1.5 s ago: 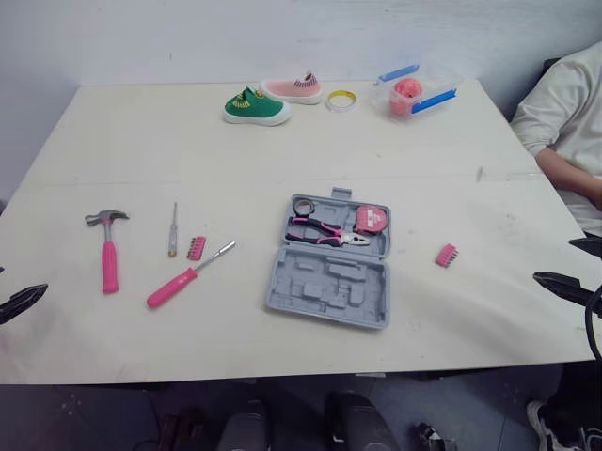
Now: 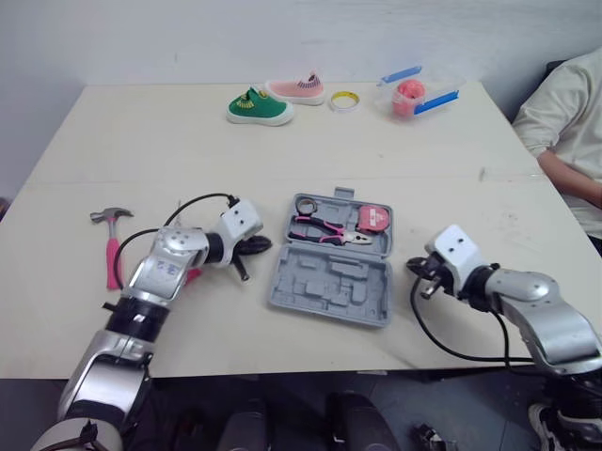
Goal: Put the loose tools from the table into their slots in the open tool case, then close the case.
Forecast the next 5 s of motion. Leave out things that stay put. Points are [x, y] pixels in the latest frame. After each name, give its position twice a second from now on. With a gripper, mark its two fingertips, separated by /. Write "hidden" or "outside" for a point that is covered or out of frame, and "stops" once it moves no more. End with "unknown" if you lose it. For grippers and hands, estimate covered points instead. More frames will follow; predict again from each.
grey tool case: [334, 258] [328, 267] [321, 276] [320, 281] [322, 282] [324, 282] stops
left gripper: [270, 241]/[273, 245] [270, 253]/[270, 258] [269, 266]/[268, 271] [220, 278]/[219, 282] [92, 288]/[93, 291] [68, 281]/[71, 284] [113, 262]/[119, 265] [159, 243]/[166, 246] [208, 247]/[214, 252] [259, 267]/[262, 274] [292, 279]/[293, 288]
right gripper: [409, 261]/[406, 265] [392, 264]/[389, 268] [374, 267]/[372, 270] [411, 268]/[401, 276] [518, 264]/[489, 286] [517, 251]/[484, 284] [442, 232]/[418, 274] [367, 213]/[351, 264] [350, 227]/[339, 281] [372, 262]/[363, 316] [387, 283]/[378, 335]

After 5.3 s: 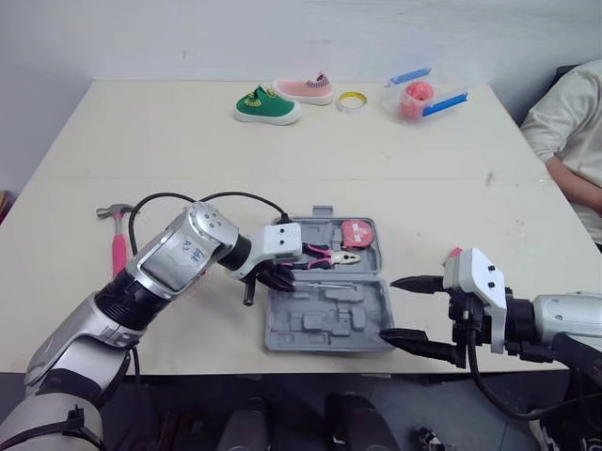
pink-handled hammer: [119, 243] [120, 242] [120, 243] [121, 243] [121, 244] [120, 247] [119, 248] [118, 248] [121, 246] [143, 226] [244, 264]
left gripper: [294, 281]/[295, 289] [299, 279]/[300, 288] [315, 263]/[315, 282] [320, 265]/[320, 280] [316, 271]/[316, 278] [290, 257]/[296, 269] [204, 261]/[227, 265] [118, 266]/[158, 261] [110, 250]/[140, 248] [138, 227]/[153, 231] [238, 259]/[243, 271]
right gripper: [389, 284]/[379, 334] [392, 283]/[380, 331] [392, 279]/[379, 327] [391, 273]/[377, 319] [394, 266]/[377, 310] [401, 258]/[382, 299] [373, 235]/[361, 285] [346, 211]/[341, 271] [329, 196]/[324, 258] [341, 200]/[332, 259] [374, 254]/[364, 309]

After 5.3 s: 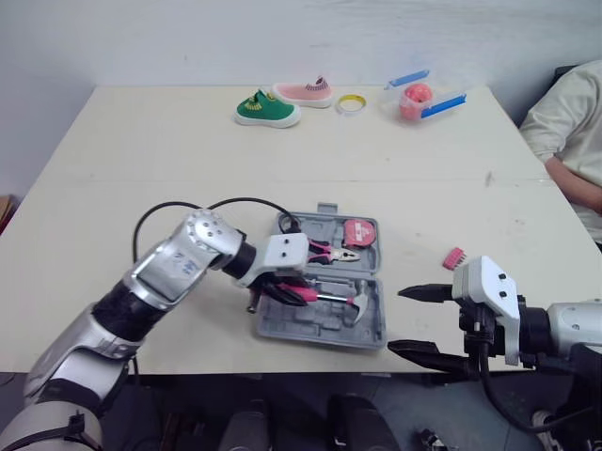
pink-handled hammer: [316, 296] [325, 297] [329, 298] [328, 299] [327, 301] [326, 301] [325, 301] stops
left gripper: [309, 286]/[307, 304] [319, 288]/[319, 304] [329, 287]/[329, 299] [330, 288]/[331, 297] [303, 291]/[307, 298] [188, 286]/[208, 294] [73, 280]/[108, 289] [110, 263]/[146, 273] [184, 243]/[217, 254] [190, 244]/[213, 252] [203, 249]/[216, 257]
right gripper: [397, 293]/[387, 345] [399, 292]/[385, 342] [399, 289]/[383, 338] [401, 288]/[384, 337] [419, 288]/[401, 335] [502, 283]/[478, 321] [585, 278]/[555, 308] [501, 260]/[477, 301] [375, 239]/[359, 295] stops

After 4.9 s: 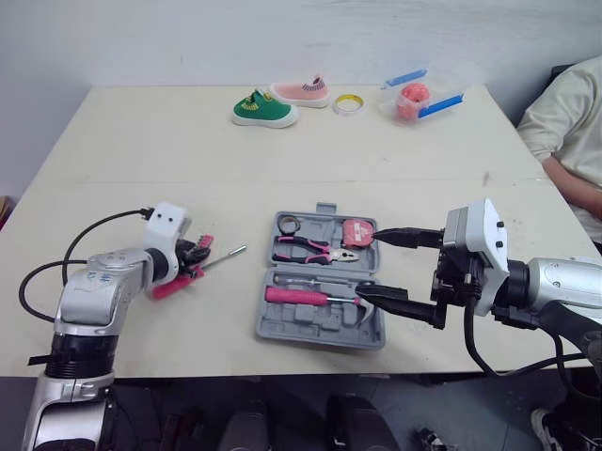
pink bit holder: [201, 246] [240, 272] [278, 298] [283, 301] [286, 304] [283, 305] [284, 306] [283, 308] stops
left gripper: [195, 244]/[210, 251] [236, 266]/[242, 279] [277, 288]/[274, 307] [280, 293]/[278, 310] [282, 291]/[280, 313] [281, 277]/[276, 313] [287, 300]/[284, 305] [287, 302]/[285, 306] [289, 303]/[287, 307] [287, 305]/[285, 311] [250, 276]/[251, 290]
right gripper: [372, 235]/[355, 289] [370, 258]/[356, 312] [369, 281]/[357, 335] [371, 278]/[359, 331] [374, 276]/[360, 328] [375, 279]/[361, 330] [375, 277]/[361, 328] [373, 275]/[359, 326] [373, 272]/[357, 321] [371, 275]/[358, 327] [403, 270]/[385, 314]

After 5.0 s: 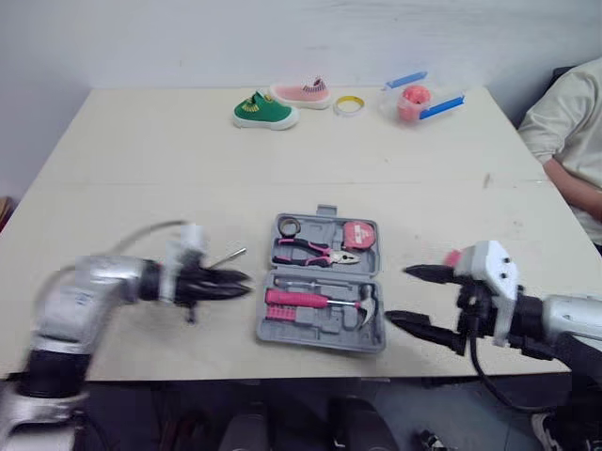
pink bit holder: [452, 260] [453, 259] [449, 257] [451, 256] [453, 257] [452, 256] [452, 256] [449, 254] [390, 259] [339, 303] [327, 310]
left gripper: [250, 276]/[251, 290] [238, 244]/[241, 278] [286, 235]/[284, 285] [320, 238]/[313, 297] [328, 243]/[320, 303] [328, 240]/[319, 300] [324, 226]/[323, 284] [325, 223]/[325, 281] [288, 257]/[282, 306] [282, 275]/[276, 324] [289, 274]/[283, 324]
right gripper: [403, 270]/[385, 314] [446, 266]/[419, 285] [451, 264]/[420, 260] [457, 263]/[431, 254] [459, 265]/[433, 261] [462, 266]/[433, 261] [461, 263]/[441, 261] [455, 260]/[441, 257] [399, 257]/[388, 270] [346, 296]/[341, 314] [334, 301]/[332, 320]

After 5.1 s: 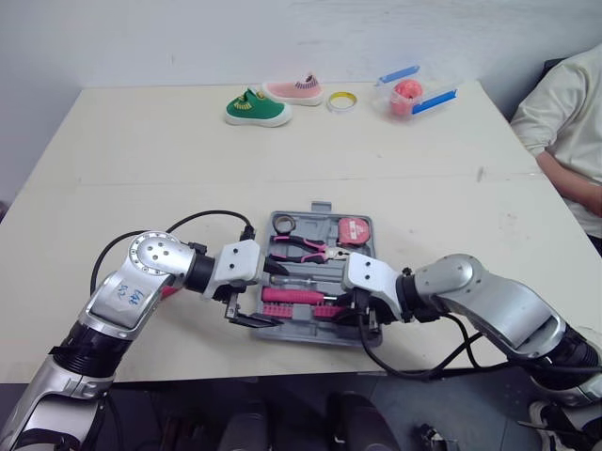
left gripper: [290, 273]/[284, 323] [291, 274]/[286, 323] [293, 277]/[287, 326] [295, 279]/[289, 329] [297, 281]/[290, 331] [298, 280]/[292, 330] [300, 278]/[293, 328] [289, 277]/[285, 325] [195, 276]/[210, 314] [139, 275]/[163, 303] [176, 274]/[186, 294]
right gripper: [334, 301]/[332, 319] [331, 300]/[329, 319] [331, 302]/[329, 321] [332, 304]/[329, 323] [332, 307]/[329, 325] [331, 310]/[329, 324] [329, 314]/[328, 324] [332, 311]/[330, 321] [359, 266]/[354, 303] [377, 236]/[368, 292] [370, 241]/[361, 299]

